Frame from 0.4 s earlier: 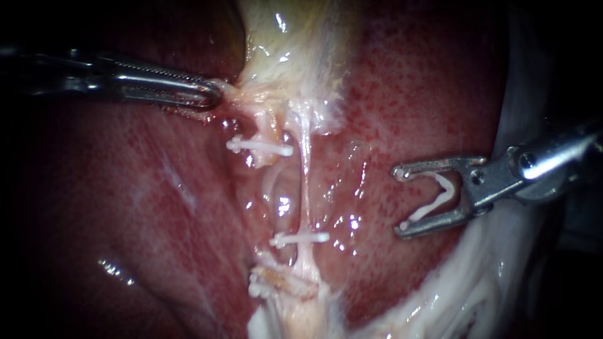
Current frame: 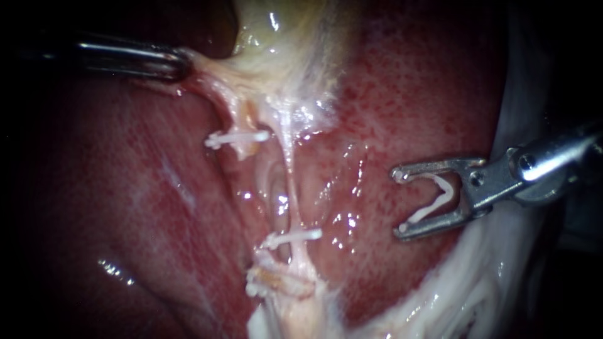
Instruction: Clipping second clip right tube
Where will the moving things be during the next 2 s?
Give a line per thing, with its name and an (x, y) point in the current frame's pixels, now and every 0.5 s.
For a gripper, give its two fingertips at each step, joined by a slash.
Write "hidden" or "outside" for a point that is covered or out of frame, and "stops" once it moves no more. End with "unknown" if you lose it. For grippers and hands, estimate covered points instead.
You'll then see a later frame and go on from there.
white surgical clip: (427, 199) (384, 208) (331, 212) (297, 215) (283, 229)
left gripper: (189, 58)/(189, 73) (173, 47)/(172, 64) stops
right gripper: (393, 173)/(397, 234) (350, 184)/(349, 245) (302, 189)/(295, 245) (265, 197)/(261, 245) (247, 215)/(252, 261)

